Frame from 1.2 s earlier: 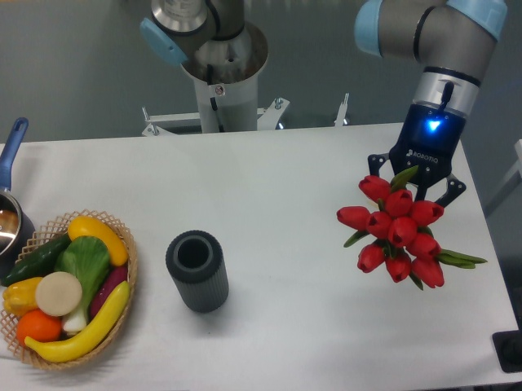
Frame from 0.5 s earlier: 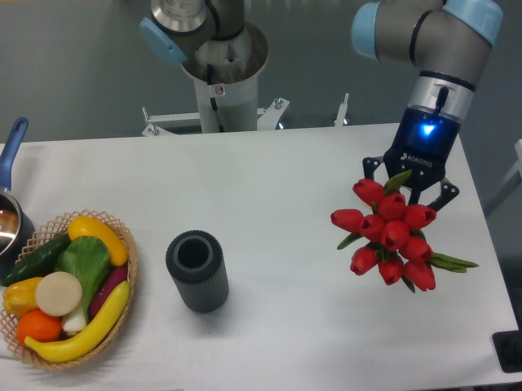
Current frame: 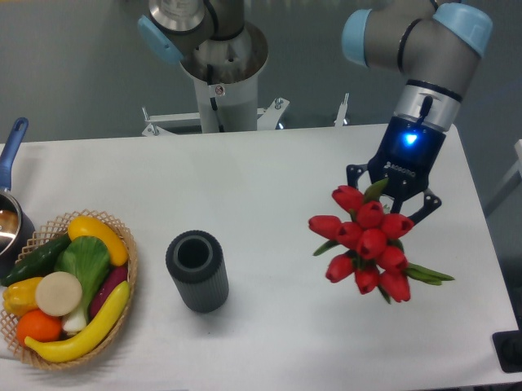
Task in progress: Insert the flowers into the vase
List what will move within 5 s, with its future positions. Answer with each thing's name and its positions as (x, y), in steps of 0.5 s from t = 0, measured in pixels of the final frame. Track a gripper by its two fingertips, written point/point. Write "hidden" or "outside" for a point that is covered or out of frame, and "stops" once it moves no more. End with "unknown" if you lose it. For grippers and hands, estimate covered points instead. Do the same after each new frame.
red tulip bouquet: (371, 242) (315, 220) (254, 176) (202, 150) (174, 156) (155, 165) (163, 187) (176, 213) (189, 239) (196, 252) (194, 252)
gripper: (380, 248)/(359, 239) (321, 242)/(301, 229) (247, 214)/(230, 199) (208, 184)/(193, 168) (172, 198)/(160, 181) (163, 203)/(152, 186) (163, 224)/(152, 207) (175, 245)/(164, 226) (193, 261)/(181, 242) (204, 272)/(182, 240) (221, 278)/(190, 237)

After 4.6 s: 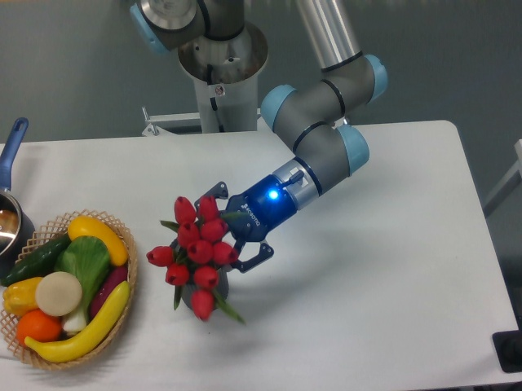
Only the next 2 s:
gripper: (208, 273)/(184, 238) (226, 278)/(194, 236) (291, 251)/(250, 218) (402, 208)/(349, 191) (469, 138)/(415, 129)

